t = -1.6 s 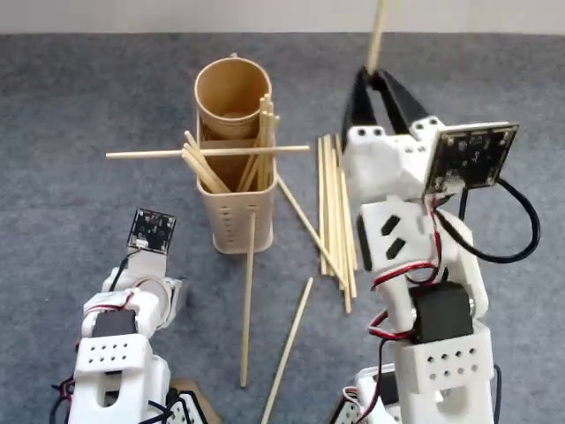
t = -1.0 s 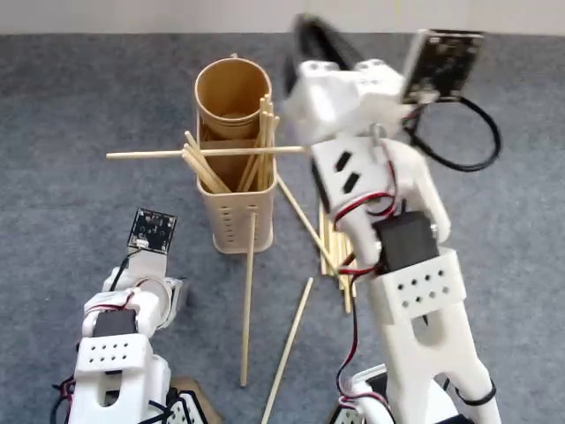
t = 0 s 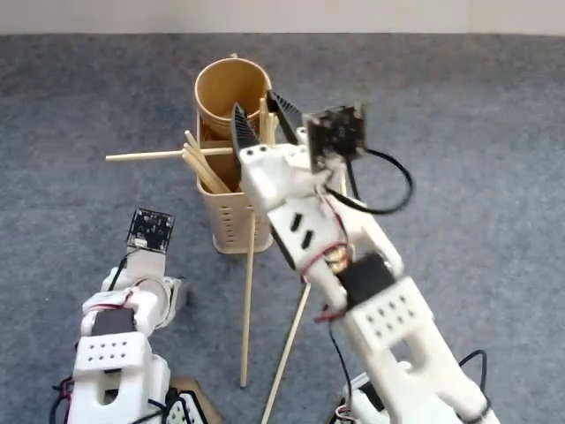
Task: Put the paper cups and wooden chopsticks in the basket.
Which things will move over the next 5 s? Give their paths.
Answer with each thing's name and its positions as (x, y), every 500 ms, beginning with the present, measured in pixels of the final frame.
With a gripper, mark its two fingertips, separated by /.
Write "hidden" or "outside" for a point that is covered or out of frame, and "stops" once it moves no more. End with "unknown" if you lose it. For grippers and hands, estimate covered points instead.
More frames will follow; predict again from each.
wooden chopstick: (207, 153) (207, 143) (209, 137) (213, 136) (217, 132) (215, 146) (214, 150) (213, 148) (217, 142) (247, 302) (251, 311)
wooden chopstick: (248, 299) (248, 299) (248, 299) (248, 299) (248, 299) (248, 299) (248, 299) (248, 299) (248, 299) (236, 307) (236, 307)
left gripper: (151, 286)/(179, 290) (118, 193)/(158, 189) (96, 141)/(138, 129) (90, 152)/(118, 128) (141, 146)/(172, 117) (125, 133)/(158, 108) (131, 138)/(164, 110) (159, 163)/(186, 138) (152, 122)/(161, 120) (154, 22)/(168, 18) (204, 114)/(221, 112)
right gripper: (237, 104)/(269, 91) (292, 195)/(323, 181) (330, 248)/(362, 232) (343, 244)/(380, 225) (346, 243)/(385, 223) (346, 243)/(385, 223) (346, 243)/(385, 223) (346, 243)/(385, 223) (346, 243)/(385, 223) (346, 243)/(385, 223) (345, 250)/(382, 232)

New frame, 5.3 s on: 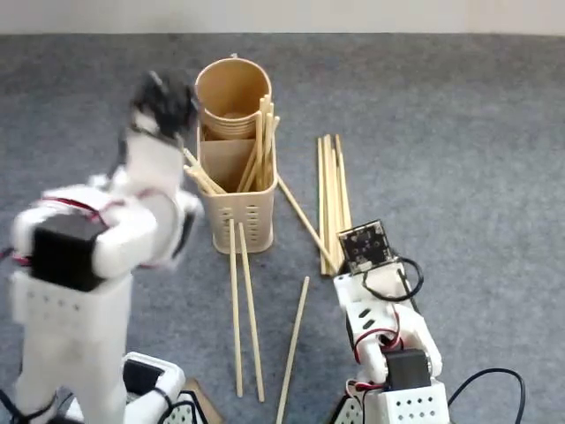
wooden chopstick: (251, 311) (251, 311) (237, 312) (229, 311) (241, 298) (265, 343) (289, 393) (298, 405) stops
wooden chopstick: (236, 307) (236, 307) (229, 308) (226, 307) (236, 298) (245, 301) (252, 307) (252, 305) (253, 298) (266, 269) (292, 158)
left gripper: (163, 221)/(184, 221) (190, 287)/(216, 296) (208, 297)/(226, 303) (225, 302)/(236, 306) (240, 286)/(251, 292) (226, 294)/(240, 312) (212, 306)/(227, 334) (218, 308)/(231, 329) (220, 305)/(227, 316) (229, 279)/(234, 288) (248, 184)/(257, 191)

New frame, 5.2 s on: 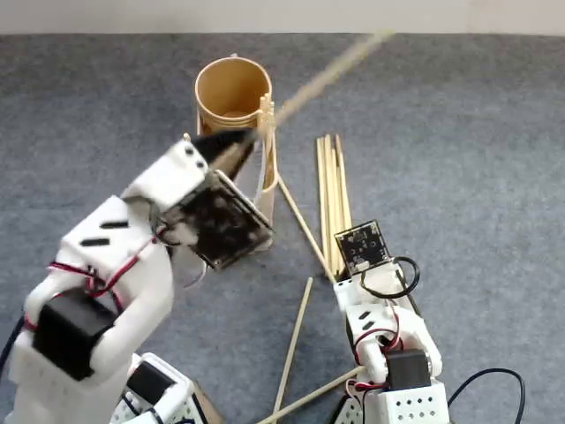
wooden chopstick: (298, 405) (298, 405) (298, 405) (300, 403) (309, 397) stops
wooden chopstick: (305, 95) (257, 104) (218, 125) (216, 183) stops
wooden chopstick: (347, 226) (347, 226) (347, 226) (347, 226) (347, 226) (347, 226) (346, 226) (339, 226) (332, 228) stops
left gripper: (256, 131)/(267, 137) (231, 115)/(250, 120) (185, 103)/(212, 103) (89, 126)/(119, 117) (117, 213)/(146, 214) (126, 219)/(154, 220) (126, 217)/(154, 219) (127, 218)/(156, 220) (133, 220)/(162, 222) stops
right gripper: (344, 263)/(376, 251) (344, 263)/(376, 251) (345, 265)/(377, 253) (351, 266)/(381, 255) (353, 242)/(383, 234) (347, 237)/(373, 232) (343, 239)/(365, 234) (336, 237)/(356, 232) (339, 221)/(360, 216) (330, 247)/(355, 240) (339, 238)/(350, 236)

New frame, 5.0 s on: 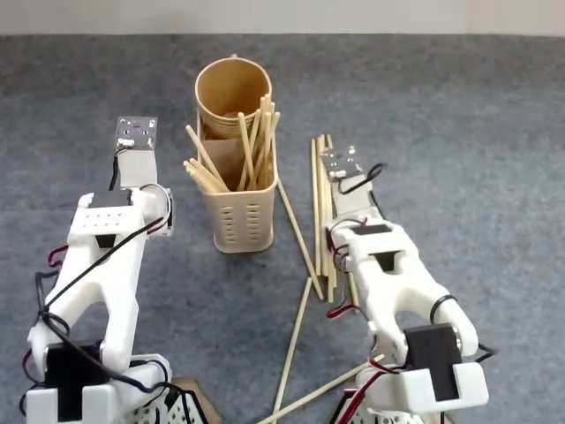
wooden chopstick: (342, 202) (359, 108) (310, 29) (241, 44) (247, 99) (227, 165) stops
wooden chopstick: (344, 240) (356, 144) (306, 43) (239, 57) (251, 124) (225, 169) stops
wooden chopstick: (329, 229) (329, 229) (329, 229) hidden (329, 229) (329, 229) (329, 229) (329, 229) (329, 228) (330, 219) (328, 172)
wooden chopstick: (331, 217) (331, 217) (331, 217) hidden (331, 217) (331, 217) (331, 217) (331, 217) (332, 217) (334, 210) (329, 162)
right gripper: (339, 238)/(350, 236) (351, 162)/(364, 160) (300, 80)/(319, 78) (234, 86)/(252, 82) (245, 126)/(270, 114) (286, 124)/(314, 117) (321, 212)/(351, 203) (321, 245)/(350, 236) (323, 260)/(346, 253) (327, 250)/(340, 247) (327, 203)/(340, 201)

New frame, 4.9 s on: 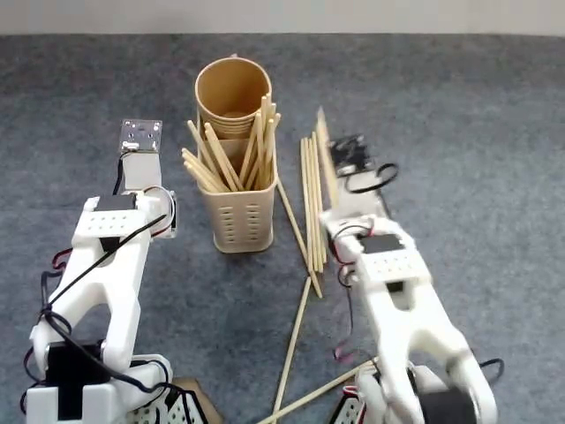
wooden chopstick: (333, 193) (306, 92) (282, 42) (254, 78) (231, 157) (221, 165) stops
wooden chopstick: (334, 181) (310, 83) (288, 35) (263, 70) (260, 157) (265, 156) stops
wooden chopstick: (320, 198) (320, 198) (320, 198) hidden hidden (320, 198) (320, 198) (320, 198) (319, 198) (323, 188) (340, 159)
wooden chopstick: (313, 204) (313, 204) (313, 204) hidden hidden (313, 204) (313, 204) (313, 204) (313, 204) (315, 189) (339, 123)
right gripper: (334, 221)/(345, 218) (301, 132)/(317, 130) (271, 82)/(290, 80) (246, 105)/(263, 100) (246, 106)/(265, 98) (314, 168)/(339, 161) (307, 247)/(332, 238) (307, 259)/(331, 250) (308, 266)/(331, 257) (319, 243)/(333, 239) (334, 185)/(350, 183)

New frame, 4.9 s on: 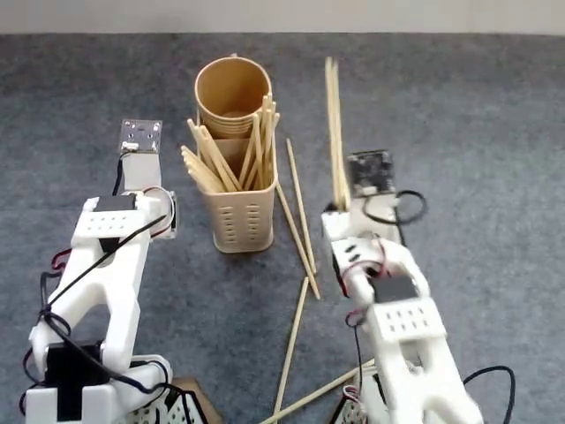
wooden chopstick: (297, 238) (297, 238) (297, 238) hidden hidden (297, 238) (297, 238) (297, 238) (296, 237) (299, 229) (312, 162)
wooden chopstick: (341, 150) (339, 193) hidden (338, 201) stops
wooden chopstick: (335, 140) (354, 56) (284, 26) (230, 84) (218, 150) (213, 176) stops
wooden chopstick: (301, 207) (301, 207) (301, 207) (301, 207) (301, 207) (301, 207) (301, 207) (301, 207) (299, 207) (297, 204) (313, 198)
right gripper: (333, 205)/(348, 202) (340, 108)/(358, 107) (274, 67)/(294, 64) (235, 145)/(251, 140) (236, 143)/(253, 133) (275, 197)/(294, 187) (308, 259)/(330, 249) (307, 273)/(329, 262) (298, 267)/(318, 258) (306, 255)/(316, 251) (318, 197)/(329, 194)

